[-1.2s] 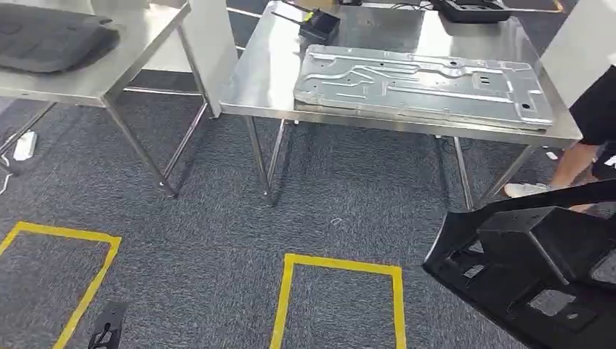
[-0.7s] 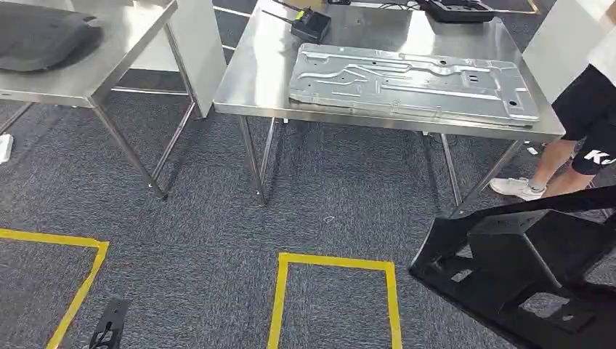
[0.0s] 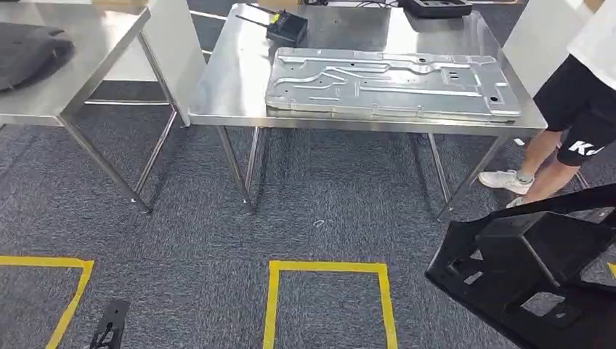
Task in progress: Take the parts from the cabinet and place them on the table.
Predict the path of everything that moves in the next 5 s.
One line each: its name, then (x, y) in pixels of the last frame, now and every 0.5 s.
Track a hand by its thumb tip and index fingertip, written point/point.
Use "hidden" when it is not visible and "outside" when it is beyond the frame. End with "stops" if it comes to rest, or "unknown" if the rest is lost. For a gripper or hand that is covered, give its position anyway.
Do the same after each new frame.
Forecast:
black plastic panel with cutouts: (560, 282) (548, 283) (563, 277) (547, 278) (559, 274) (546, 274) (552, 271) (551, 267) (552, 266) (570, 147) hidden

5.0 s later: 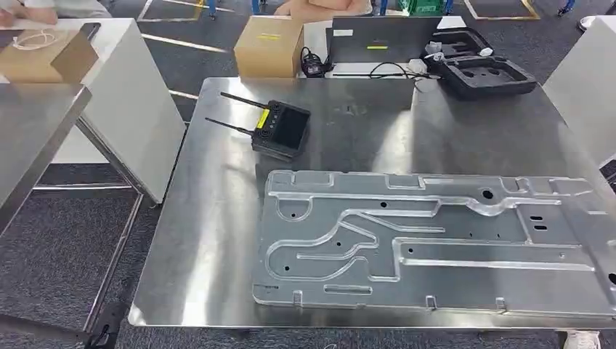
black plastic panel with cutouts: hidden hidden (584, 69) (489, 55) (444, 100) (440, 151) (438, 157) (432, 160) (431, 159) (436, 154) (423, 136)
right robot hand: outside outside outside outside outside outside outside outside outside (548, 109)/(554, 82) (564, 112)/(569, 83)

